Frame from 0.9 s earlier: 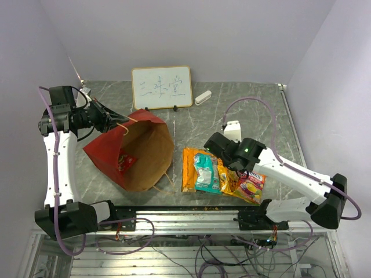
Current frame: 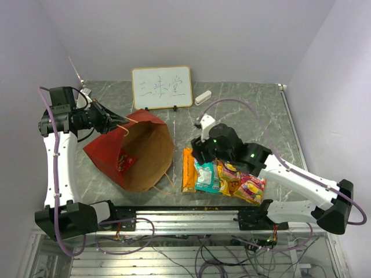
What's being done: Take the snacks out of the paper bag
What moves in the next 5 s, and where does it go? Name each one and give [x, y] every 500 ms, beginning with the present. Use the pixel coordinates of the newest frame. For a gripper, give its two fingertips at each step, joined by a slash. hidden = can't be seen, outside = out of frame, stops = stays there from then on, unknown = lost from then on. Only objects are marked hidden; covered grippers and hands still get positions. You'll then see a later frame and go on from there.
red snack packet: [123, 161] hidden hidden hidden [136, 145] [146, 152] [181, 147] [198, 145] hidden hidden [206, 165]
robot's left gripper: [128, 120]/[128, 120] [127, 121]/[127, 121] [128, 125]/[128, 125] [128, 126]/[128, 126] [124, 133]/[124, 133] [124, 130]/[124, 130] [126, 124]/[126, 124] [128, 122]/[128, 122] stops
robot's right gripper: [192, 154]/[201, 147] [147, 174]/[144, 161] [134, 173]/[127, 163] [124, 165]/[123, 162] [139, 145]/[139, 143] [149, 149]/[149, 148] [194, 146]/[195, 145] [205, 150]/[206, 149] [207, 161]/[208, 159] [205, 173]/[205, 170] [205, 181]/[205, 177]

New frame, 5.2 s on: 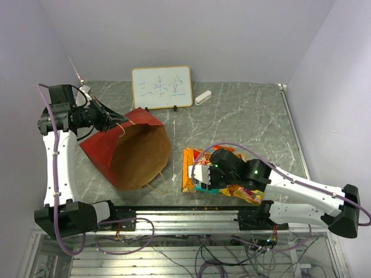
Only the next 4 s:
red paper bag: [128, 149] [128, 148] [137, 131] [136, 132] [132, 136] [127, 139] [122, 140] stops
robot's left gripper: [128, 118]/[128, 118] [128, 115]/[128, 115] [124, 79]/[124, 79] [117, 108]/[117, 108] [97, 113]/[97, 113] [82, 136]/[92, 125] [69, 136]/[85, 118] [61, 103]/[84, 88] [99, 67]/[120, 68]
robot's right gripper: [207, 183]/[207, 177] [205, 185]/[205, 164] [192, 154]/[206, 134] [188, 134]/[209, 120] [190, 130]/[211, 120] [183, 129]/[204, 119] [191, 119]/[213, 113] [212, 108]/[237, 105] [250, 96]/[275, 98]

